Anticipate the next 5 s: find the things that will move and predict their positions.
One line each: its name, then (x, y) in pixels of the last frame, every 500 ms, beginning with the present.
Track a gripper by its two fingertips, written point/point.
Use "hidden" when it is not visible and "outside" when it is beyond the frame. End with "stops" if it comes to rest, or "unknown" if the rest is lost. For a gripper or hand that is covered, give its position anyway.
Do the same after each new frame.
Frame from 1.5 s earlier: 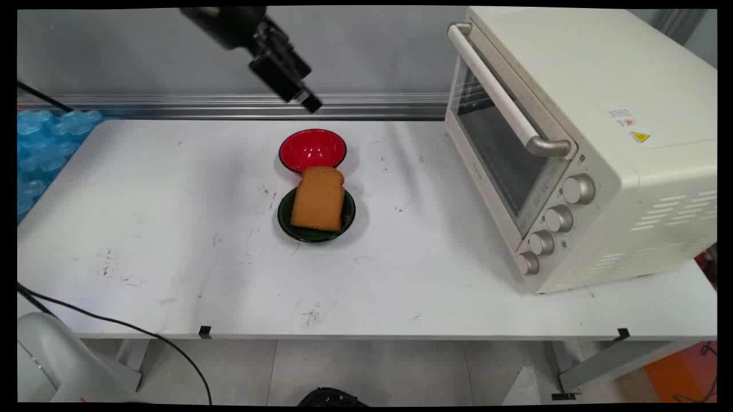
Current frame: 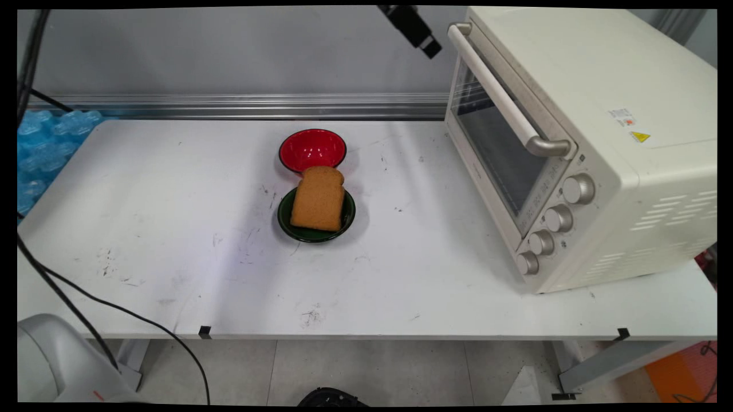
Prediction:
toaster oven door: (505, 132) (505, 132) (505, 132) (505, 132) (504, 132) (501, 132) (493, 134) (482, 138) (473, 142) (465, 147) (457, 151)
robot gripper: (432, 57)/(439, 49) (463, 58)/(469, 50) (486, 63)/(489, 56) (489, 68)/(491, 61) (493, 72)/(493, 66) (492, 79)/(491, 72) (477, 91)/(477, 84) (459, 105)/(458, 99) (446, 114)/(444, 108) (432, 123)/(431, 116) (419, 132)/(417, 125)

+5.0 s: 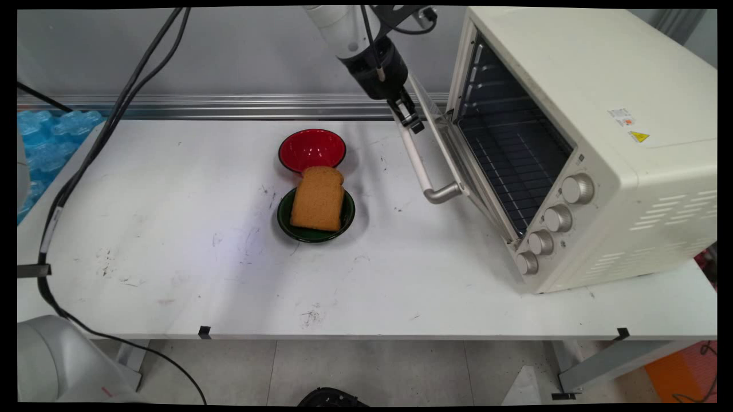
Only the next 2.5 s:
toaster oven door: (457, 151) (451, 157) (448, 161) (445, 164) stops
robot gripper: (419, 132)/(417, 125) (411, 142)/(407, 135) (404, 151)/(401, 144) (400, 158)/(397, 151) (397, 162)/(394, 155) (393, 165)/(389, 158)

